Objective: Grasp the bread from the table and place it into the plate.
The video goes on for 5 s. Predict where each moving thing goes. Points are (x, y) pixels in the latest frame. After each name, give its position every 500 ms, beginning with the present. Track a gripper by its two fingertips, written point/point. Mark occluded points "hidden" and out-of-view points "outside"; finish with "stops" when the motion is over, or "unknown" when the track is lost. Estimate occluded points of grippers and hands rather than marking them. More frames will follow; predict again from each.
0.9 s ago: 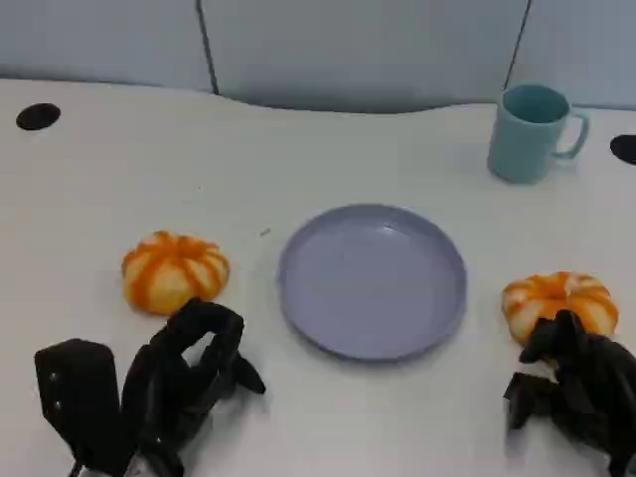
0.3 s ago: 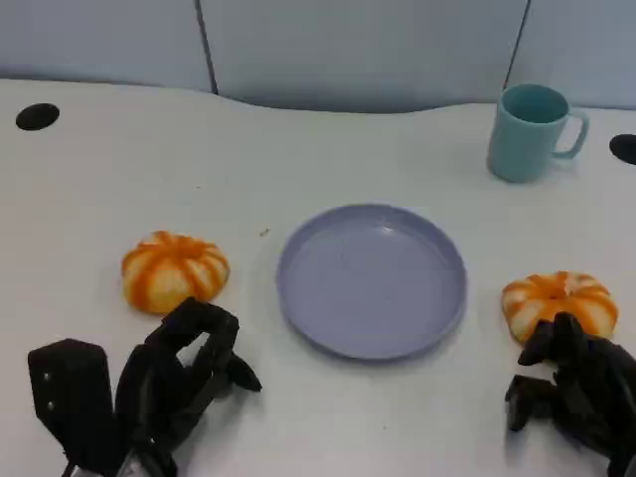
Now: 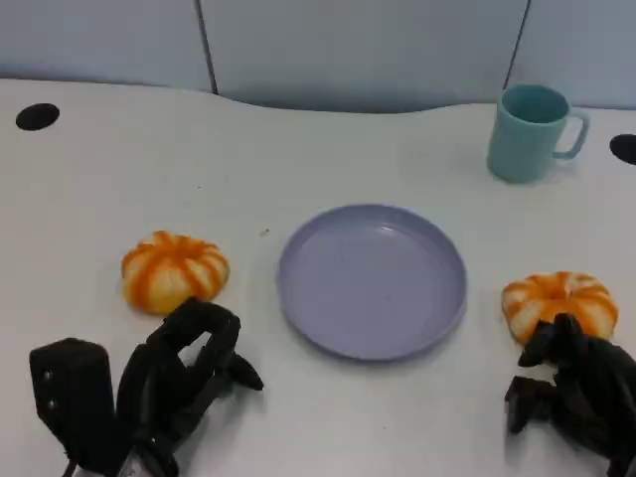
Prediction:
orange striped bread roll: (175, 272) (175, 272) (175, 272) (175, 272) (175, 272) (175, 272) (176, 274) (177, 275) (175, 270) (207, 236) (297, 199)
left gripper: (260, 387)/(218, 370) (246, 370)/(210, 359) (246, 341)/(243, 241) (214, 339)/(234, 213) (165, 332)/(218, 211) (149, 318)/(210, 228) (159, 314)/(215, 242) (167, 310)/(217, 254) (180, 301)/(211, 255) (229, 265)/(240, 221) (322, 236)/(330, 190)
right gripper: (513, 431)/(522, 365) (508, 432)/(516, 367) (503, 435)/(512, 369) (503, 435)/(510, 369) (496, 438)/(506, 372) (496, 438)/(505, 372) (500, 444)/(509, 377) (502, 452)/(511, 384) (503, 456)/(511, 387) (502, 454)/(511, 385) (499, 451)/(509, 383)

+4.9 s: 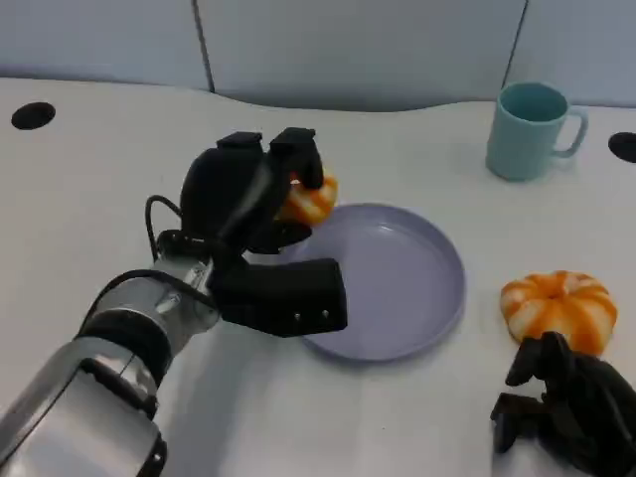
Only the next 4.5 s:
orange striped bread roll: (281, 197) (362, 210) (366, 241) (370, 262) (374, 282) (377, 294) stops
left gripper: (309, 232)/(314, 186) (374, 251)/(394, 209) (372, 278)/(396, 241) (369, 285)/(396, 221) (367, 292)/(396, 202) (348, 294)/(362, 200) (303, 290)/(277, 222) (279, 307)/(235, 264) (268, 340)/(221, 319) (257, 372)/(208, 374)

